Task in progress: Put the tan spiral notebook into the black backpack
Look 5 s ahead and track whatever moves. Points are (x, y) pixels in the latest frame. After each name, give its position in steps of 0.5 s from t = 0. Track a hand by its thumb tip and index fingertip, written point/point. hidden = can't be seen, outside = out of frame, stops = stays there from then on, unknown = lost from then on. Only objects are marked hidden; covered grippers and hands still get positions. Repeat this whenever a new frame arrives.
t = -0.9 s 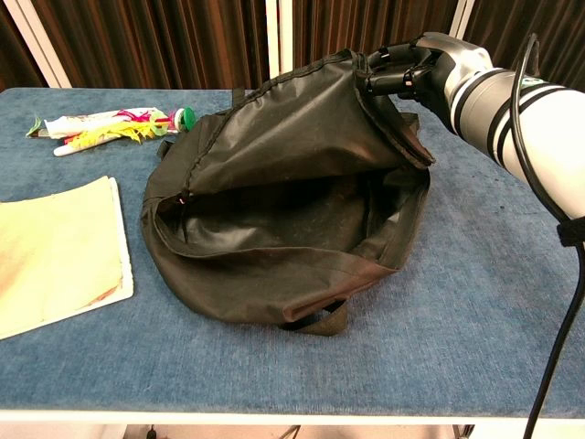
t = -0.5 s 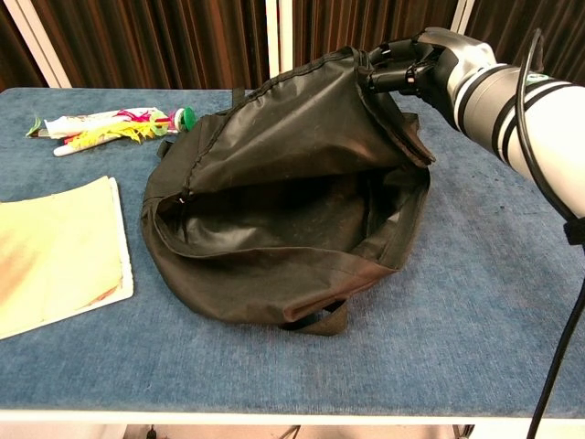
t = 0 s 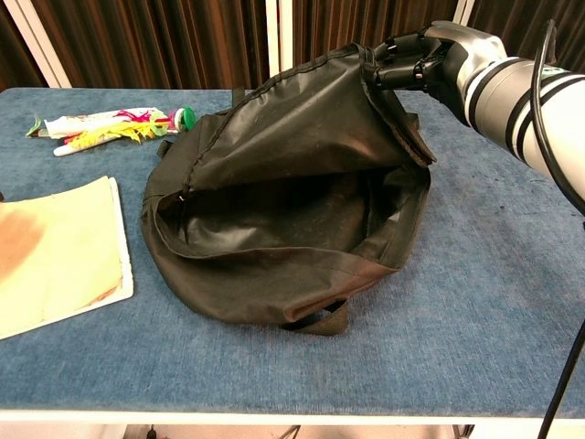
tan spiral notebook: (55, 253) (55, 253) (78, 250) (91, 232) (94, 222) (88, 212) (72, 185) (107, 153) (239, 205) (306, 208) (331, 194)
black backpack: (288, 195) (288, 195) (289, 195) (293, 192) (294, 191) (295, 189) (294, 185) (294, 178) (294, 175) (292, 171) (286, 166)
left robot hand: outside (0, 260)/(33, 209) (27, 261)/(66, 203) (60, 247)/(77, 187) (69, 234)/(94, 194) (56, 220)/(62, 191) (27, 195)/(18, 169) (48, 185)/(30, 131) (172, 230)/(174, 146) (249, 238)/(249, 169) (297, 222)/(294, 157)
right robot hand: (366, 82)/(367, 62) (366, 85)/(367, 66) (368, 86)/(368, 68) (367, 84)/(367, 65) (372, 80)/(372, 62) (371, 79)/(371, 61) (366, 67)/(365, 50) (348, 39)/(349, 24) (342, 25)/(346, 9) (329, 15)/(335, 2) (303, 4)/(309, 0)

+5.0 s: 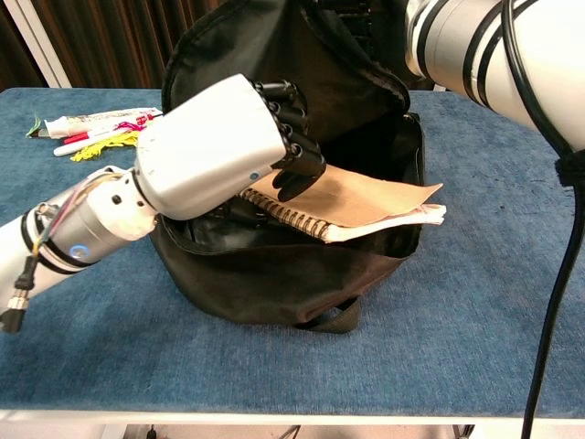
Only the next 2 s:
tan spiral notebook: (331, 194) (299, 193) (278, 195) (275, 198) (274, 198)
black backpack: (286, 166) (275, 164) (268, 163) (270, 166) (271, 196)
left robot hand: (297, 222)/(294, 157) (274, 216)/(262, 153) (253, 220)/(238, 153) (186, 195)/(181, 139) outside
right robot hand: (303, 4)/(309, 0) (291, 7)/(299, 1) (284, 7)/(292, 1) (292, 17)/(298, 6) (327, 183)/(297, 91)

